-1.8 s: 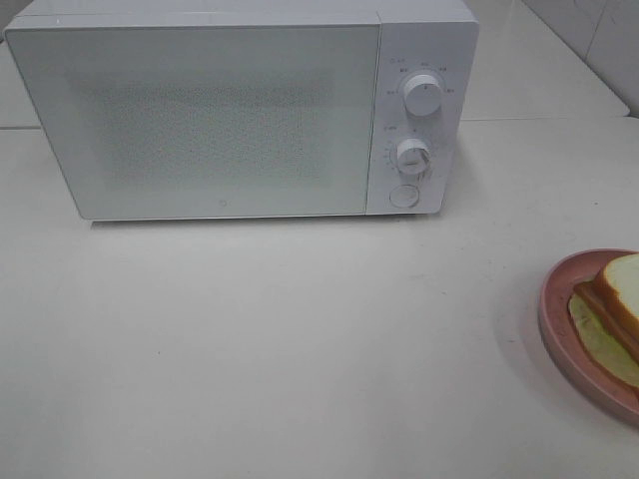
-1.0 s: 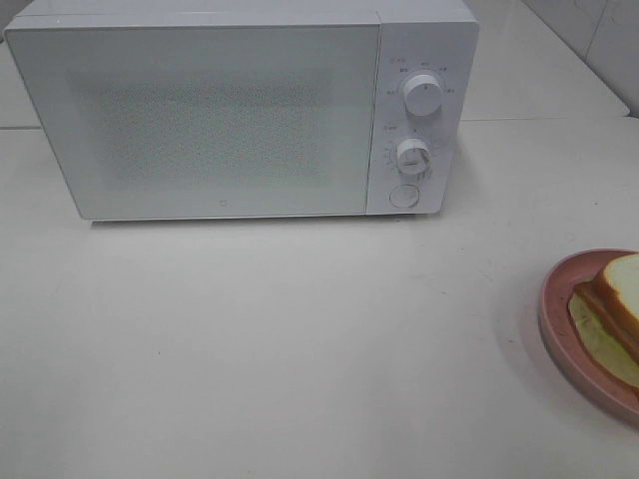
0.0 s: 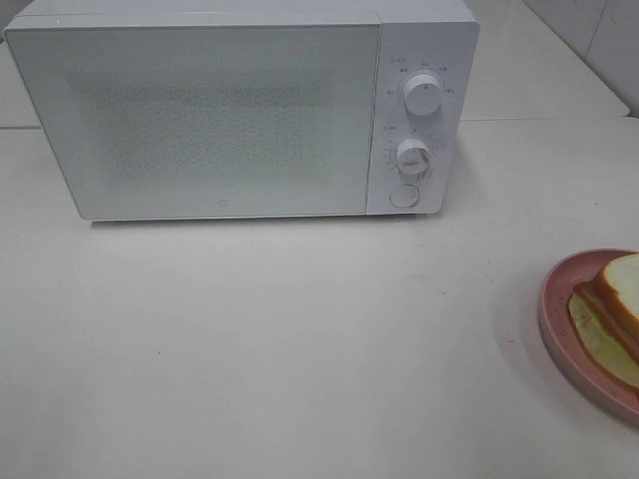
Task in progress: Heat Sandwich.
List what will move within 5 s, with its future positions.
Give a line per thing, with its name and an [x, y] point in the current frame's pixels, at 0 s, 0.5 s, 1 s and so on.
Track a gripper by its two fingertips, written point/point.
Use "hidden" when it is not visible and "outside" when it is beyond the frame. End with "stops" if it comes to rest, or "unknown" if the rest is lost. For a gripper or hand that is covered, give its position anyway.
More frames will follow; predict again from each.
black robot gripper: outside outside [603, 128]/[609, 132] [545, 151]/[552, 154] [487, 174]/[495, 177] [429, 198]/[437, 200] [421, 208]/[429, 210] [427, 204]/[433, 208] [430, 207]/[434, 213] [431, 213]/[434, 219] [431, 220]/[433, 226]

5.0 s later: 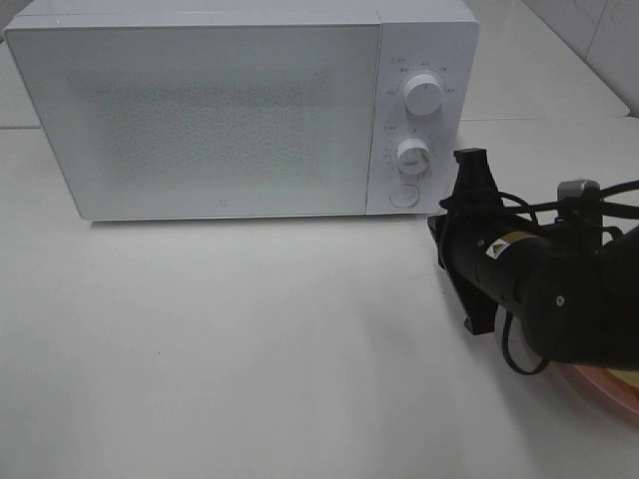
white microwave door: [205, 120] [205, 120] [205, 120] [205, 120] [205, 120] [203, 132] [168, 190] [111, 232] [103, 236] stops
black robot gripper: [431, 220]/[433, 226] [422, 211]/[423, 217] [412, 203]/[413, 209] [402, 195]/[403, 201] [399, 193]/[400, 199] [397, 192]/[398, 198] [396, 192]/[397, 198] [397, 191]/[398, 197] [407, 203]/[408, 209] [412, 204]/[416, 210] [435, 216]/[443, 221]

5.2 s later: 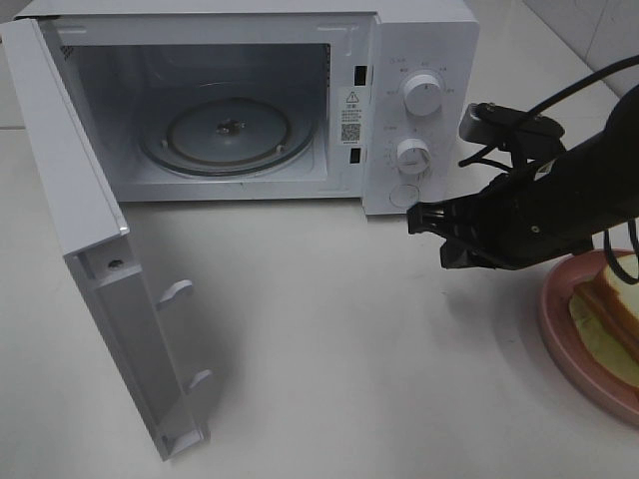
pink plate with sandwich: [637, 335] [637, 335] [637, 335] [637, 335] [637, 335] [637, 335] [637, 335] [637, 335] [637, 332] [637, 325] [637, 311]
black robot gripper: [449, 224]/[459, 228] [521, 304]/[552, 277] [501, 333]/[566, 291] [520, 332]/[581, 297] [524, 361]/[581, 322] [525, 369]/[592, 337] [526, 377]/[602, 351] [556, 368]/[578, 353] [564, 368]/[580, 354] [580, 368]/[594, 355] [596, 359]/[609, 346]

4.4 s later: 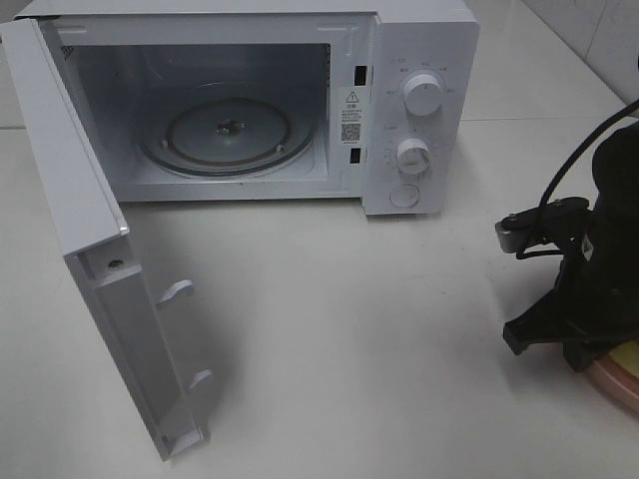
pink plate with sandwich: [637, 327] [637, 314] [637, 300] [629, 292] [612, 289] [588, 289] [539, 283] [473, 270] [432, 257] [390, 246] [375, 241]
black robot gripper: [577, 370]/[591, 356] [592, 361]/[606, 348] [608, 351]/[620, 339] [602, 345]/[613, 333] [583, 341]/[591, 328] [564, 341]/[571, 327] [544, 337]/[549, 321] [500, 326]/[504, 311] [474, 311]/[479, 296] [448, 297]/[454, 282] [444, 286]/[451, 272]

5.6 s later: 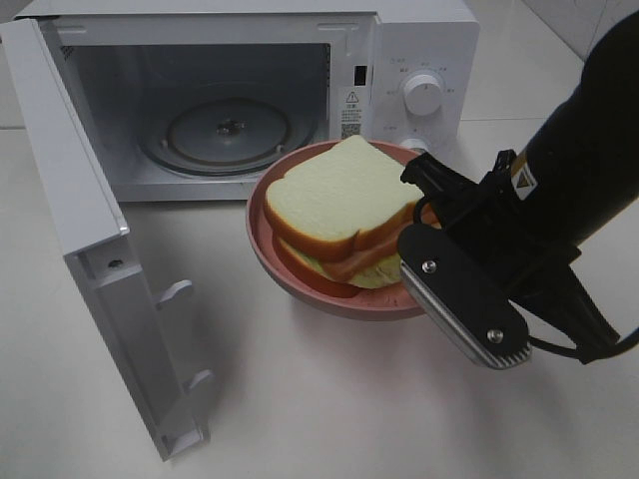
pink plate with sandwich: [355, 228] [308, 223] [268, 196] [244, 185] [222, 169] [214, 150] [219, 140] [221, 132] stops
black robot gripper: [429, 264]/[435, 251] [380, 253]/[386, 241] [335, 219]/[341, 207] [304, 208]/[310, 196] [278, 191]/[283, 180] [263, 172]/[268, 162] [258, 162]/[261, 152] [253, 156]/[256, 146] [248, 152]/[251, 142] [246, 160]/[248, 142] [246, 173]/[248, 140]

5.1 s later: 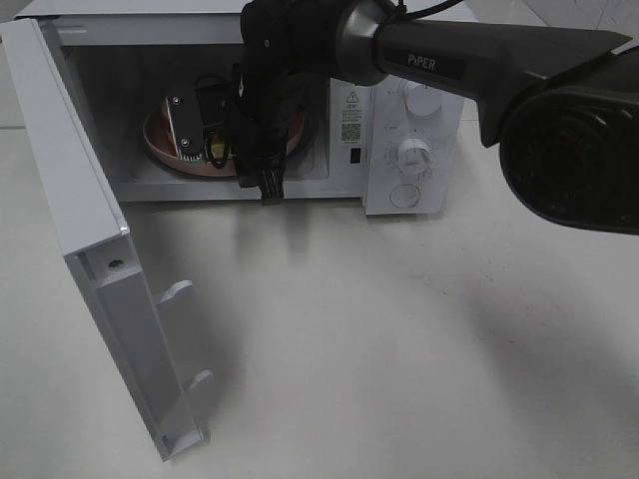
black robot gripper: [246, 176]/[248, 140] [256, 182]/[258, 142] [269, 191]/[271, 149] [298, 212]/[301, 169] [337, 234]/[346, 191] [375, 251]/[396, 210] [413, 267]/[445, 230] [491, 305]/[529, 267] [601, 309]/[635, 289] outside outside

